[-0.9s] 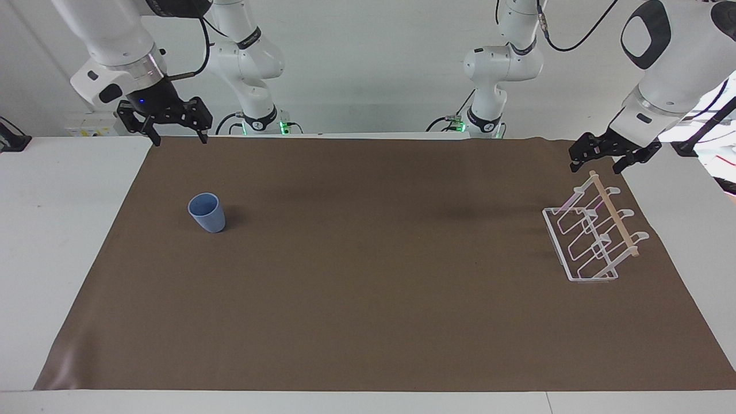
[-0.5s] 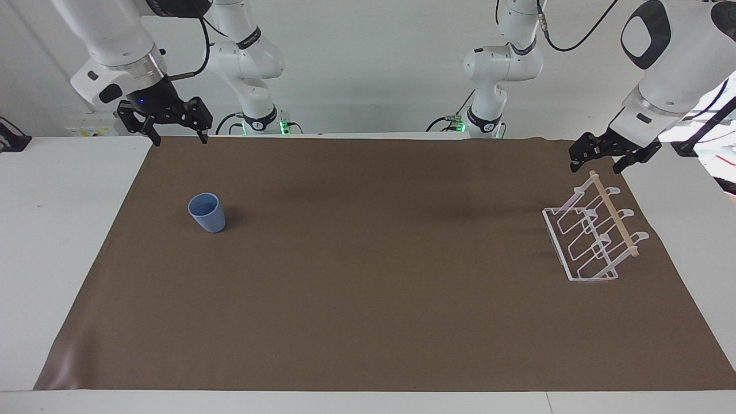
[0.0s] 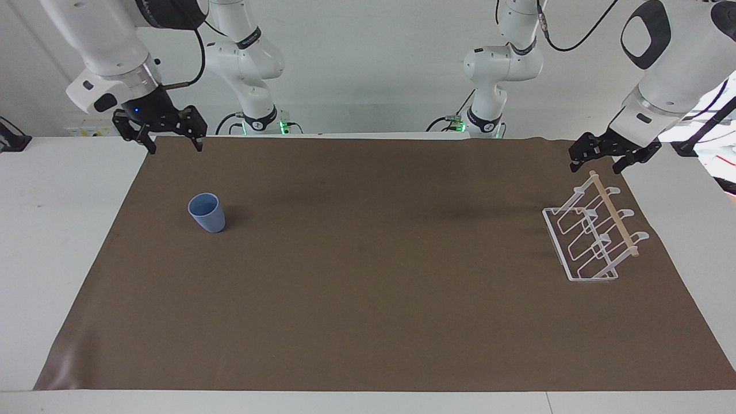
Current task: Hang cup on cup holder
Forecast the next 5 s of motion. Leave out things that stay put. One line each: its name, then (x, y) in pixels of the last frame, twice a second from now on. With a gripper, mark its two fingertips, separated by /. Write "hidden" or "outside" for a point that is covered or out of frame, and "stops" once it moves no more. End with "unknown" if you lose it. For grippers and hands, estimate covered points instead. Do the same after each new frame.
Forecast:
blue cup: (207, 213) (207, 213) (207, 213) (207, 213) (217, 205) (293, 187) (380, 174) (427, 163) (440, 157) stops
robot's left gripper: (576, 168)/(616, 169) (567, 156)/(606, 157) (567, 154)/(606, 155) (566, 154)/(605, 155) (567, 155)/(604, 154) (560, 168)/(590, 153) (512, 180)/(519, 153) (481, 173)/(477, 143) (447, 168)/(448, 139) (434, 177)/(441, 151) (434, 175)/(439, 153)
robot's right gripper: (155, 151)/(199, 149) (155, 205)/(191, 201) (172, 214)/(205, 210) (184, 218)/(203, 214) (197, 210)/(199, 210) (283, 194)/(285, 194) (372, 177)/(373, 176) (421, 166)/(422, 165) (429, 161)/(430, 160) stops

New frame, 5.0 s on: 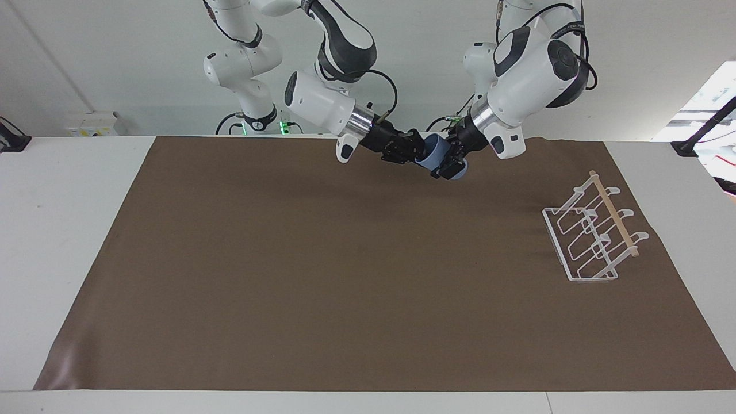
blue cup: (440, 158) (500, 176) (570, 207) (631, 210) (621, 221) (614, 225) (613, 227) (597, 245) (591, 251) stops
robot's left gripper: (434, 175)/(439, 153) (479, 190)/(482, 168) (571, 224)/(579, 198) (635, 232)/(637, 200) (627, 244)/(625, 213) (626, 244)/(622, 214) (627, 243)/(624, 214) (624, 252)/(620, 216) (635, 240)/(630, 202) (629, 198)/(644, 163) (589, 175)/(624, 162)
robot's right gripper: (427, 163)/(432, 160) (386, 184)/(404, 173) (304, 202)/(316, 195) (219, 196)/(250, 192) (147, 145)/(191, 148) (161, 142)/(204, 143) (151, 140)/(193, 141) stops

